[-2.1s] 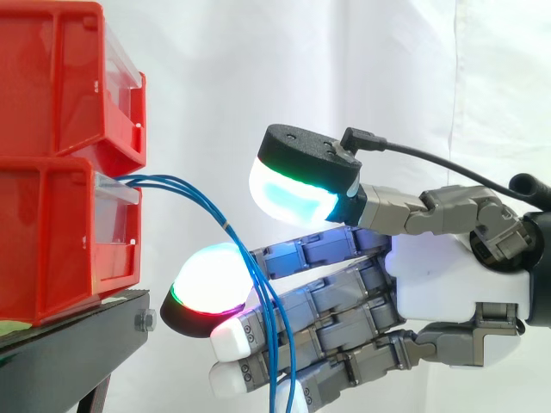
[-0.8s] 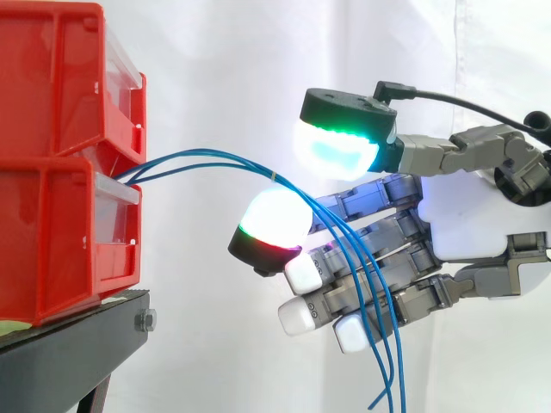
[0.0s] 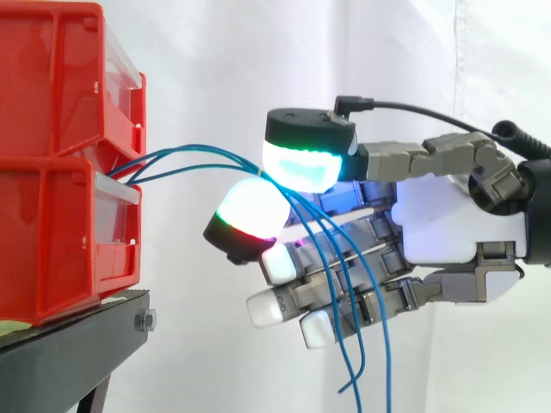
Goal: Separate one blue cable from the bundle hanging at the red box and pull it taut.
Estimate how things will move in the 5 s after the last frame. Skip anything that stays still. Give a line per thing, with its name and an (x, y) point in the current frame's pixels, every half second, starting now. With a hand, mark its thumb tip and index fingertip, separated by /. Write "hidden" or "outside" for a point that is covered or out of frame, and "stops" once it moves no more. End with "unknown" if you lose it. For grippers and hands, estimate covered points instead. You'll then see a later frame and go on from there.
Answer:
blue cable with yellow tag: (298, 213) (306, 216) (312, 215) (317, 213) (320, 211) (324, 209) (328, 209) (331, 208) (331, 207) (334, 205) (339, 204)
blue cable: (321, 215) (329, 207) (335, 201) (339, 197) (342, 196) (344, 196) (346, 195) (347, 196) (348, 198) stops
blue cable: (307, 209) (325, 206) (325, 194) (328, 188) (334, 191) (339, 193) (339, 191) (331, 186) (327, 185) (331, 187) (326, 182)
five-fingered robot hand: (287, 175)/(253, 200) (299, 182)/(269, 194) (296, 168)/(278, 187) (296, 161)/(283, 183) (300, 164)/(285, 183) (304, 167)/(288, 183) (300, 160)/(291, 183) (295, 153)/(293, 184) (303, 161)/(292, 187) (306, 163)/(294, 186) (298, 155)/(296, 187)

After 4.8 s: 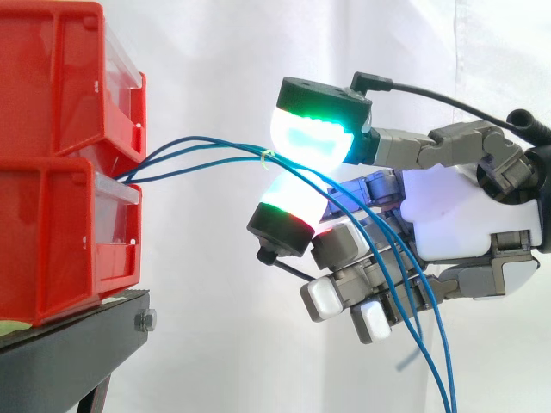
blue cable with yellow tag: (337, 204) (340, 205) (238, 243) (220, 246) (213, 249) (209, 250) (208, 250) (209, 250) (210, 250) (220, 251) (220, 251)
blue cable: (351, 197) (353, 199) (344, 199) (347, 199) (351, 199) (347, 206) (337, 209) (337, 211) (333, 210) (286, 231) (289, 233)
blue cable: (330, 183) (320, 179) (337, 195) (338, 192) (323, 181) (337, 193) (342, 200) (331, 205) (331, 207) (328, 208) (333, 206)
five-fingered robot hand: (296, 153)/(295, 185) (300, 157)/(296, 189) (324, 183)/(296, 189) (302, 161)/(295, 189) (301, 158)/(297, 188) (298, 145)/(298, 188) (314, 167)/(294, 190) (305, 141)/(282, 197) (304, 166)/(285, 201) (312, 182)/(287, 204) (302, 152)/(288, 201)

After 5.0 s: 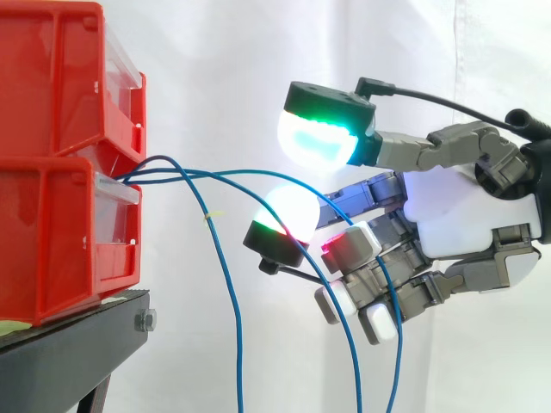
blue cable: (289, 233) (289, 235) (285, 232) (261, 244) stops
blue cable: (333, 206) (343, 206) (343, 186) (346, 179) (352, 176) (347, 177) (348, 179) (350, 181) (353, 183) stops
five-fingered robot hand: (302, 152)/(288, 201) (307, 175)/(304, 207) (311, 157)/(306, 190) (311, 151)/(307, 181) (311, 144)/(308, 173) stops

